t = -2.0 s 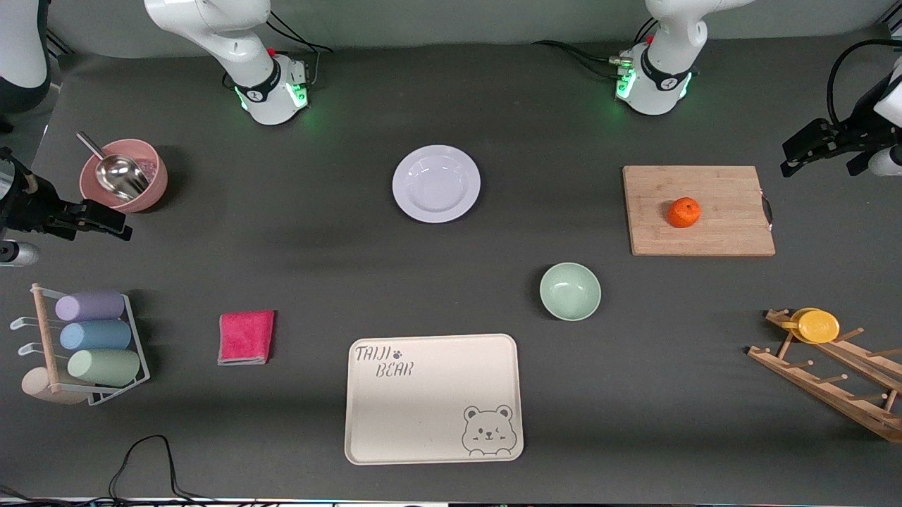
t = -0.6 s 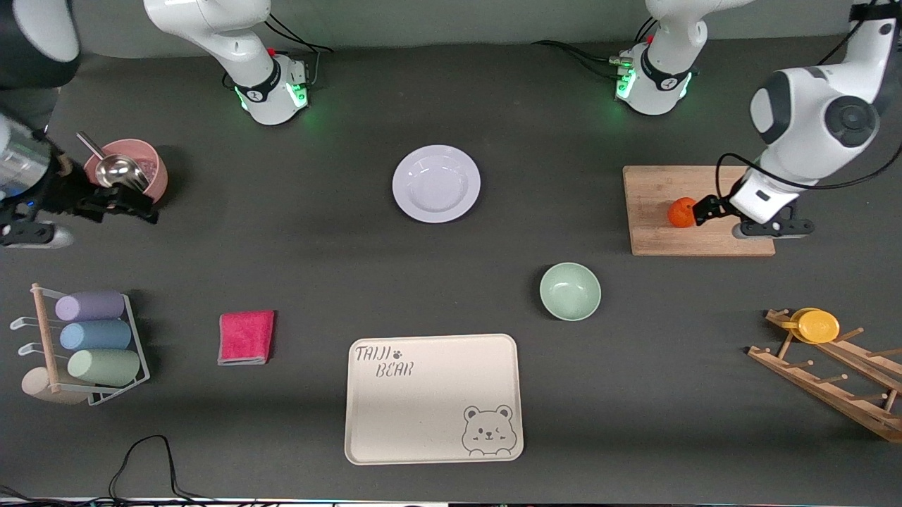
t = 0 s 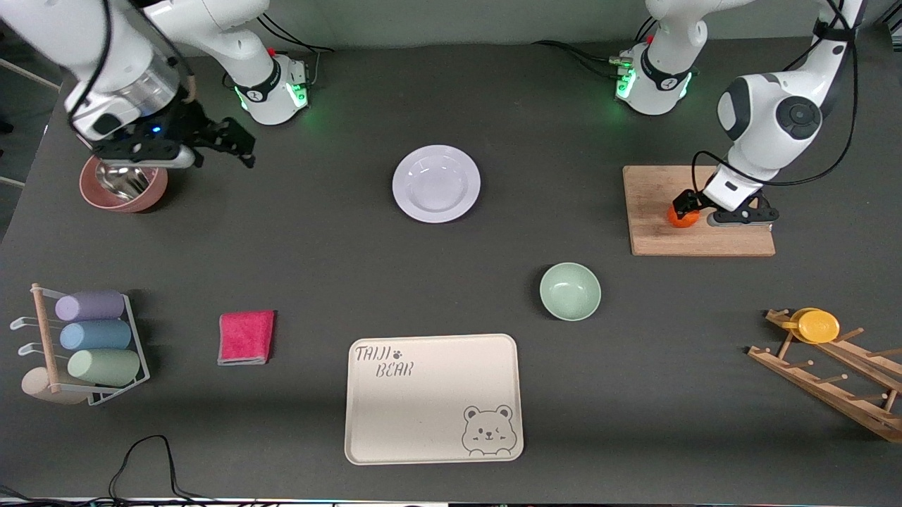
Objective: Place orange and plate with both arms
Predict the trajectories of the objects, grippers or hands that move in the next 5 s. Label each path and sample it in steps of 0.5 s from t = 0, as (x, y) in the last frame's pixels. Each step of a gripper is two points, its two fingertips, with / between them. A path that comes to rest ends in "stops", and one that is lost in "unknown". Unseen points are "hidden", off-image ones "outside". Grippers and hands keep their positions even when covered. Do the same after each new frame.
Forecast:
orange: (684, 213) (684, 213) (686, 213) (689, 212) (683, 201) (605, 187) (528, 172) hidden (446, 170) (438, 178) (439, 182)
robot's left gripper: (680, 216)/(717, 215) (675, 215)/(711, 213) (676, 215)/(705, 213) (678, 215)/(702, 213) (688, 205)/(715, 204) (655, 197)/(686, 197) (532, 163)/(564, 159) (454, 170)/(480, 161) (431, 172)/(455, 163) (425, 182)/(448, 175) (425, 183)/(448, 177)
robot's right gripper: (205, 163)/(252, 164) (237, 142)/(282, 142) (238, 141)/(278, 132) (280, 155)/(304, 141) (320, 165)/(332, 147) (338, 188)/(346, 169) (351, 190)/(355, 173) (352, 190)/(356, 175) stops

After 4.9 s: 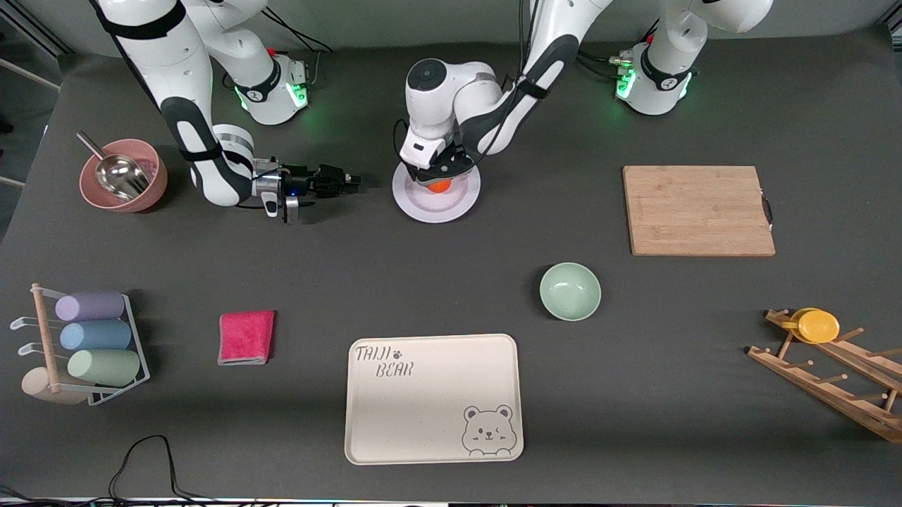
orange: (438, 180) (440, 189) (440, 189) (440, 189) (440, 189) (440, 189) (442, 192) (441, 205) (435, 224) (435, 279) (442, 352)
pale lavender plate: (435, 183) (435, 183) (435, 183) (435, 183) (435, 183) (435, 183) (439, 186) (438, 199) (431, 218) (432, 271) (440, 344)
robot's left gripper: (425, 183)/(448, 176) (420, 188)/(451, 180) (427, 207)/(466, 198) (490, 213)/(536, 207) (615, 240)/(668, 244) (688, 249)/(743, 253) (743, 221)/(803, 222) (764, 212)/(829, 212) (783, 212)/(847, 216) (786, 213)/(850, 219) (777, 211)/(842, 219)
robot's right gripper: (358, 188)/(360, 180) (359, 188)/(361, 180) (360, 190)/(362, 183) (362, 194)/(364, 186) (385, 193)/(387, 186) (400, 196)/(402, 190) (406, 195)/(406, 195) (407, 201)/(408, 201) (393, 211)/(393, 210) (385, 283)/(386, 283) (401, 355)/(401, 355)

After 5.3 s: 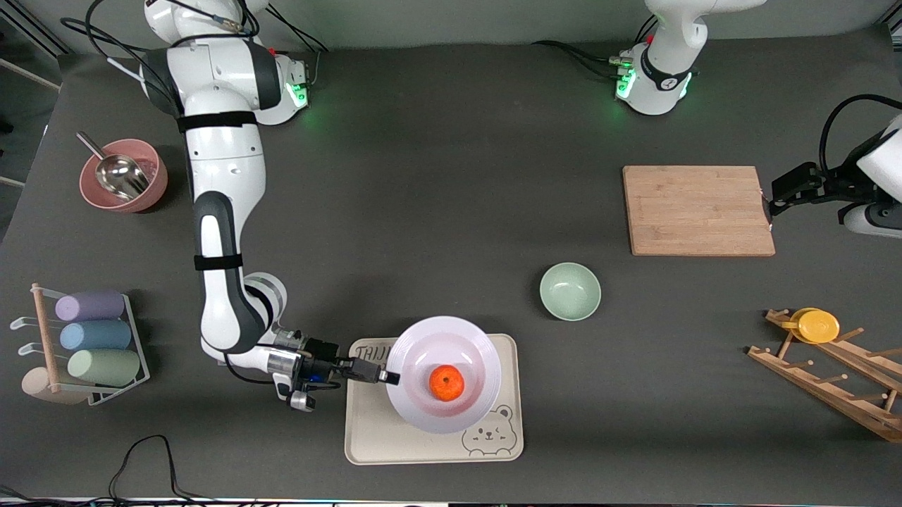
robot's right gripper: (399, 379)/(399, 379) (400, 391)/(400, 391) (401, 388)/(402, 388) (400, 388)/(403, 387) (398, 385)/(401, 384) (381, 388)/(386, 387) (351, 390)/(359, 388) (259, 364)/(284, 355) (115, 311)/(159, 297) (74, 246)/(125, 237) (71, 232)/(124, 225)

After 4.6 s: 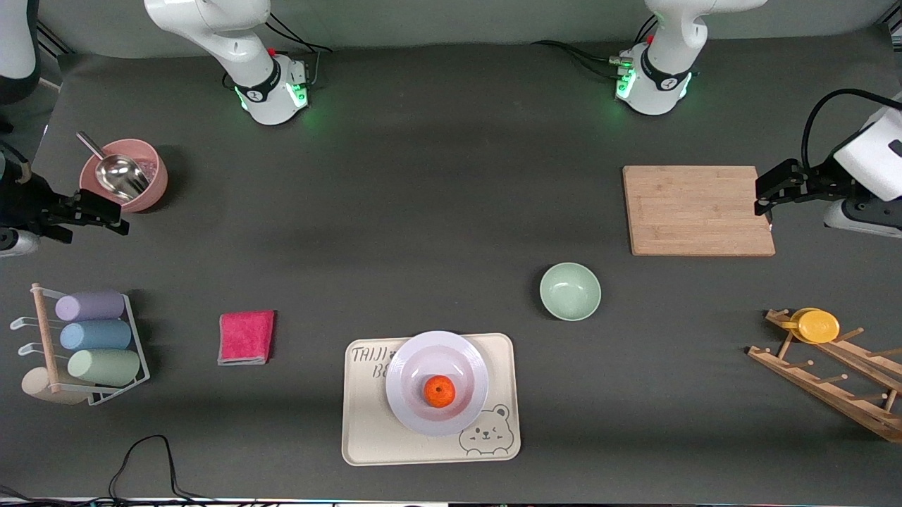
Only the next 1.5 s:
robot's left gripper: (759, 210)/(824, 221) (776, 212)/(842, 220) (794, 196)/(860, 203) (798, 202)/(865, 207)
robot's right gripper: (73, 238)/(125, 231) (69, 231)/(123, 225) (67, 223)/(121, 219) (63, 223)/(117, 219)

